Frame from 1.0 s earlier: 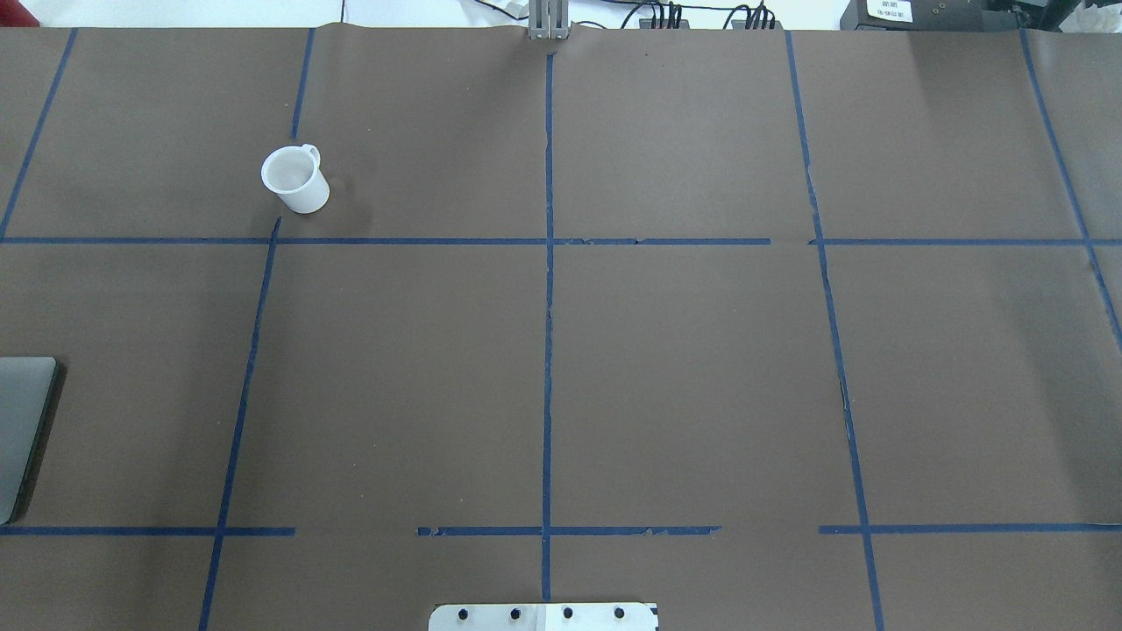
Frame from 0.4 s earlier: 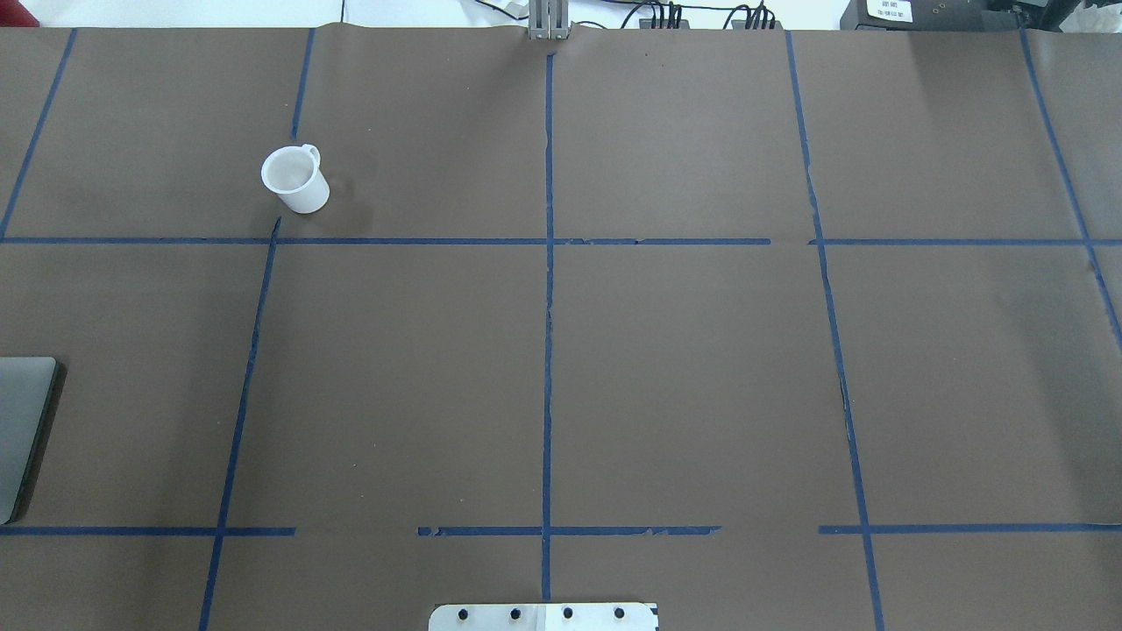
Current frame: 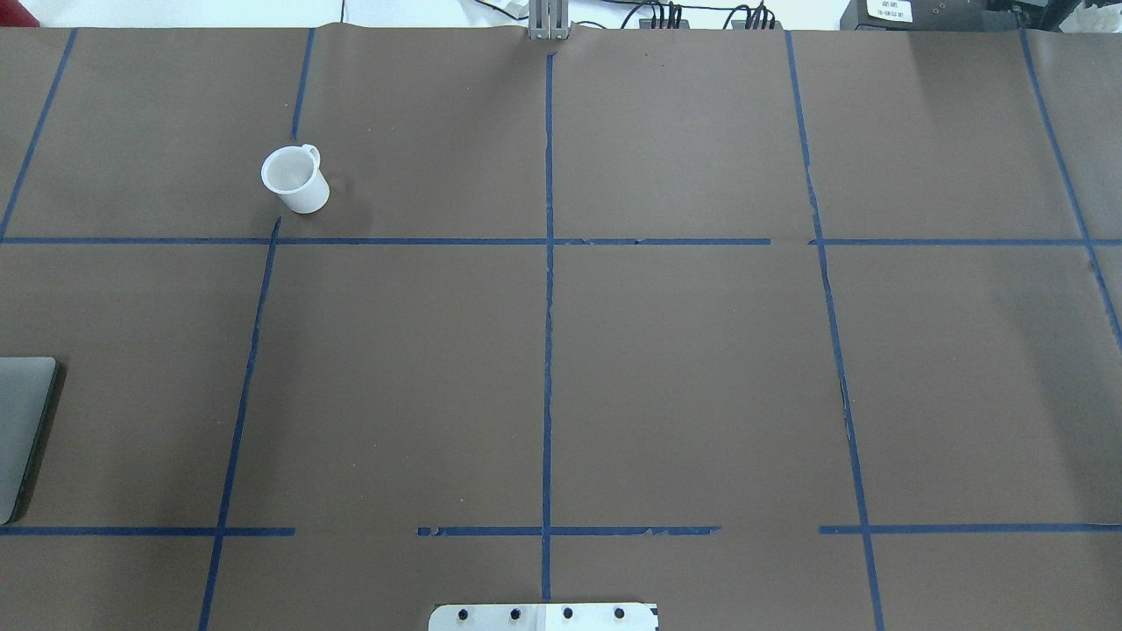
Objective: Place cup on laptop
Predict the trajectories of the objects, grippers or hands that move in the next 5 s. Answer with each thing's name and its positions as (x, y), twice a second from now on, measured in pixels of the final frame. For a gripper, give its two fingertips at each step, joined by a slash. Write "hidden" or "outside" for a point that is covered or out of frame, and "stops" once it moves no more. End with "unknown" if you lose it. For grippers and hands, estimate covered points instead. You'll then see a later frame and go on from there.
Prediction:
white cup: (296, 179) (296, 179) (296, 179) (296, 179) (296, 179) (296, 179) (299, 187) (225, 183) (140, 177) (86, 174) hidden
robot's left gripper: outside outside (89, 125)/(145, 140) (232, 113)/(291, 119) (292, 133)/(348, 136) (296, 163)/(349, 168) (313, 173)/(337, 176) (315, 157)/(325, 158) (232, 135)/(243, 136) (50, 187)/(61, 189) outside

